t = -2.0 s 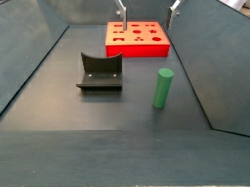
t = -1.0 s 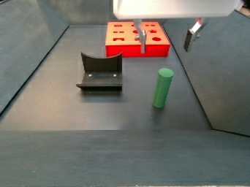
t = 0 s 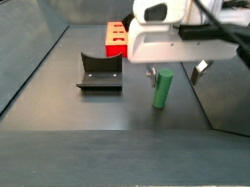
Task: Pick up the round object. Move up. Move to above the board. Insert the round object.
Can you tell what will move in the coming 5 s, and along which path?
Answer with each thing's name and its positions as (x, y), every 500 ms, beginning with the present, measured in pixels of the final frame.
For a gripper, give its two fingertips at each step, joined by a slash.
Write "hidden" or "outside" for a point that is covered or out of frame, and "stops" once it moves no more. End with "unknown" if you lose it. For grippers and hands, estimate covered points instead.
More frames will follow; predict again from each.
green cylinder: (162, 88) (172, 87) (173, 87) (172, 82) (176, 72) (189, 52) (207, 27) (207, 6) (185, 1) hidden hidden
gripper: (155, 85)/(191, 83) (165, 86)/(181, 86) (166, 86)/(182, 85) (166, 83)/(181, 83) (168, 69)/(185, 68) (184, 48)/(203, 48) (206, 14)/(228, 15) outside outside outside outside

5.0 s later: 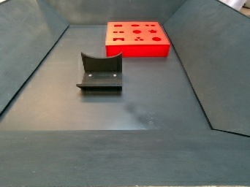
green cylinder: hidden hidden hidden hidden (134, 12) (138, 15) (138, 16) (138, 18) (138, 18) (140, 23) (143, 27)
red board with shaped holes: (137, 39) (137, 39) (137, 39) (137, 39) (137, 39) (137, 39) (137, 39) (137, 39) (137, 39) (140, 39) (143, 38)
gripper: outside outside outside outside (128, 7)/(138, 6) (133, 10)/(143, 10) (133, 13)/(143, 12) (134, 14)/(143, 13) (133, 15)/(143, 14) (133, 23)/(142, 22) (139, 26)/(148, 26)

